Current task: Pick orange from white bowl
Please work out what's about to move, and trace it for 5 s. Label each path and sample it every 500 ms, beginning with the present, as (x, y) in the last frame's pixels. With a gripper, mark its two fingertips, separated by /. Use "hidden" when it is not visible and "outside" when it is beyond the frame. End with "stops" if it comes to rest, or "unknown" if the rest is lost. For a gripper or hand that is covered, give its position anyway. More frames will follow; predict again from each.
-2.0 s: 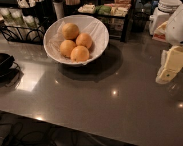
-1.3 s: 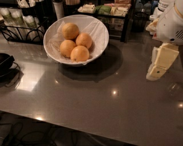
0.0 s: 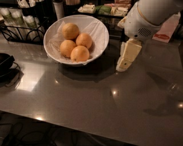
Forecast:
robot gripper: (118, 69)/(118, 25) (108, 67)/(110, 25) (98, 64)/(101, 25) (93, 63)/(99, 24) (87, 58)/(96, 23) (84, 58)/(94, 23) (76, 55)/(88, 22) (68, 53)/(82, 21) (63, 52)/(79, 21) (58, 49)/(75, 21) (57, 48)/(74, 21)

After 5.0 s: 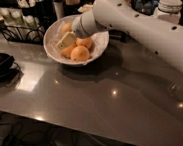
robot gripper: (57, 48)/(74, 21) (58, 44)/(75, 20) (57, 44)/(73, 20) (60, 42)/(74, 21) (61, 40)/(74, 21) (61, 39)/(75, 22) (61, 39)/(75, 23) (61, 39)/(75, 23) (61, 39)/(75, 23) (62, 38)/(75, 24) (63, 38)/(75, 24)

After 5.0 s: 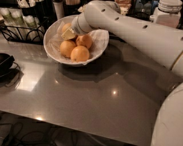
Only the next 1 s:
orange: (70, 31) (70, 30) (70, 25)
robot gripper: (63, 38)/(75, 24) (63, 36)/(75, 23) (63, 33)/(76, 18)

